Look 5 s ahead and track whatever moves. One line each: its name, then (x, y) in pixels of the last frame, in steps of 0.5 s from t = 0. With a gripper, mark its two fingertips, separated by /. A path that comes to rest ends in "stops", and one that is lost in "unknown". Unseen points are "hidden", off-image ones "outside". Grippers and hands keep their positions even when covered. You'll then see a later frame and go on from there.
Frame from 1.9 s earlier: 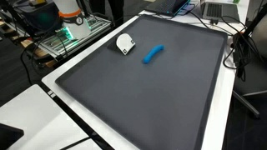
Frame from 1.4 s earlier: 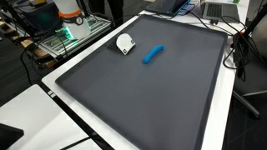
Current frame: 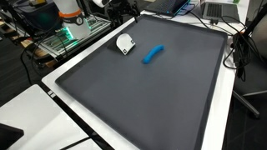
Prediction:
white dough scraper: (125, 43) (125, 43) (125, 43) (125, 43) (126, 43) (127, 43) (132, 42) (140, 38) (150, 33) (156, 32) (159, 35)
gripper: (121, 24)/(136, 22) (118, 29)/(133, 28) (117, 33)/(132, 33) (118, 37)/(133, 37) (121, 39)/(133, 39) (126, 41)/(130, 41) (133, 39)/(133, 39) (140, 33)/(141, 33) (150, 24)/(151, 24) (154, 31)/(155, 31) (157, 35)/(158, 34)

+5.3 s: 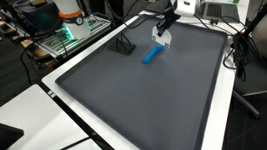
white dough scraper: (161, 37) (162, 39) (163, 41) (163, 42) (163, 43) (163, 44) (162, 45) (161, 45) (158, 43) (154, 42) (151, 38)
gripper: (159, 36)/(159, 36) (160, 38)/(160, 38) (161, 40)/(161, 39) (161, 41)/(161, 40) (161, 42)/(161, 42) (160, 43)/(161, 43) (160, 44)/(160, 43) (159, 44)/(159, 43) (156, 42)/(156, 42) (152, 40)/(152, 40) (148, 37)/(148, 37)

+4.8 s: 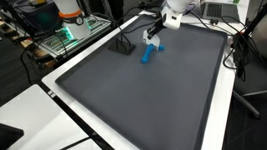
white dough scraper: (151, 40) (151, 35) (152, 31) (153, 33) (154, 38) (156, 41) (157, 43) (156, 45) (155, 46) (154, 46) (152, 45)
gripper: (149, 39)/(149, 38) (148, 34)/(148, 34) (149, 29)/(150, 29) (149, 32)/(150, 31) (151, 36)/(151, 36) (153, 40)/(154, 40) (154, 42)/(154, 42) (153, 44)/(154, 43) (152, 45)/(153, 44) (151, 44)/(151, 44) (148, 43)/(148, 43)

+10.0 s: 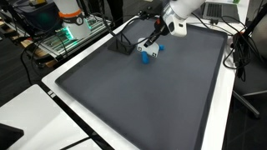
white dough scraper: (148, 48) (148, 48) (149, 48) (148, 48) (145, 47) (146, 44) (149, 42) (151, 40) (151, 44) (152, 47) (151, 49)
gripper: (145, 46)/(145, 46) (145, 46)/(145, 46) (146, 46)/(146, 46) (145, 46)/(146, 46) (142, 45)/(142, 45) (142, 43)/(142, 43) (144, 39)/(144, 39) (147, 39)/(147, 38) (148, 41)/(148, 41) (148, 46)/(148, 46) (148, 49)/(148, 48)

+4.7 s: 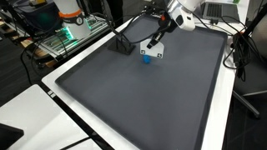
white dough scraper: (152, 48) (150, 50) (149, 52) (146, 52) (143, 51) (142, 51) (145, 52) (151, 52) (151, 47) (146, 40) (139, 34)
gripper: (148, 48)/(148, 47) (147, 50)/(147, 49) (145, 51)/(145, 51) (142, 51)/(143, 51) (139, 50)/(139, 50) (138, 50)/(139, 50) (141, 51)/(141, 50) (147, 52)/(147, 52) (150, 47)/(150, 46) (146, 35)/(146, 35) (135, 30)/(136, 30)

